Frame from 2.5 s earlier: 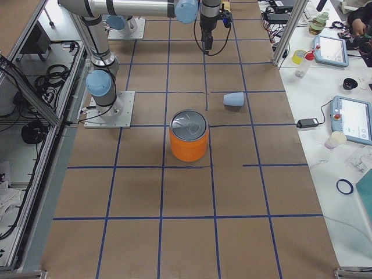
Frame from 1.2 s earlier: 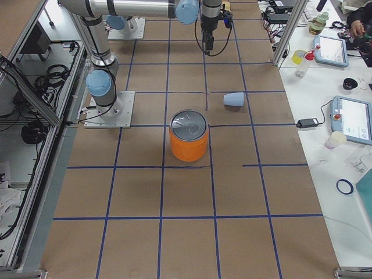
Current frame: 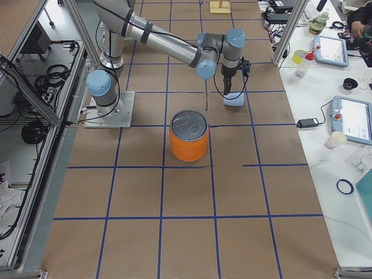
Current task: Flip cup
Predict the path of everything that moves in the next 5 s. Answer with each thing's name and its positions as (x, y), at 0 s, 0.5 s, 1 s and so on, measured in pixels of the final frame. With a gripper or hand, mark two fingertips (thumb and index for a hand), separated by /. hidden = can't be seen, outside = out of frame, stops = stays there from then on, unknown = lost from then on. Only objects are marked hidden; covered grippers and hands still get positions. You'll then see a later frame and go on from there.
light blue cup: (234, 99) (234, 100) (234, 101) (234, 97) (235, 87) (231, 68) (224, 54) (218, 50) (214, 49) stops
robot's right gripper: (224, 81)/(224, 93) (230, 92)/(230, 104) (234, 96)/(234, 108) (238, 98)/(238, 108) (238, 85)/(241, 95) (230, 58)/(239, 63) (217, 48)/(228, 49) (211, 47)/(222, 46) (209, 48)/(219, 47) (208, 46)/(220, 44) (208, 41)/(221, 42)

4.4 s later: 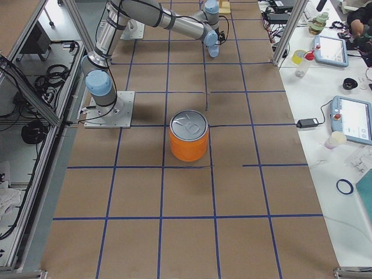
robot's left gripper: outside outside outside outside (208, 10)/(210, 11) (210, 22)/(213, 21) (212, 29)/(215, 28) (212, 32)/(215, 31) (212, 36)/(215, 34) (212, 37)/(215, 36) (213, 39)/(216, 37)
robot's right gripper: (208, 47)/(220, 45) (208, 42)/(221, 42) (213, 42)/(224, 48) (211, 48)/(216, 59) (208, 49)/(210, 60) (212, 50)/(214, 61) (214, 50)/(216, 61) (213, 47)/(215, 58) (210, 43)/(210, 55) stops

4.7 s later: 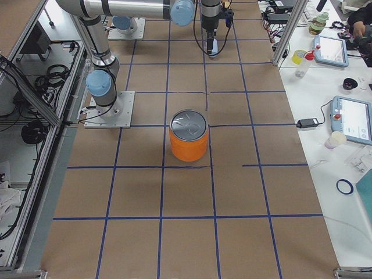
light blue cup: (212, 48) (212, 48) (212, 48) (213, 46) (215, 45) (216, 39) (218, 32) (219, 28) (218, 27) stops
robot's left gripper: (212, 38)/(215, 36) (213, 40)/(216, 38) (214, 42)/(216, 40) (215, 44)/(216, 42) (216, 42)/(216, 42) (218, 37)/(219, 37) (222, 28)/(222, 28) (222, 23)/(222, 23) stops

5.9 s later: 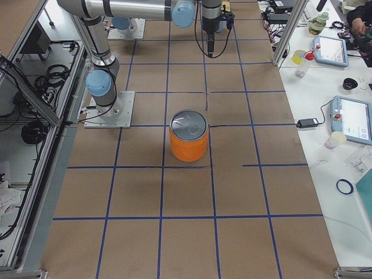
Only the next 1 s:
bystander's hand: (364, 29)/(362, 34) (359, 25)/(354, 28) (353, 21)/(347, 23)
robot's left gripper: (217, 4)/(216, 11) outside outside

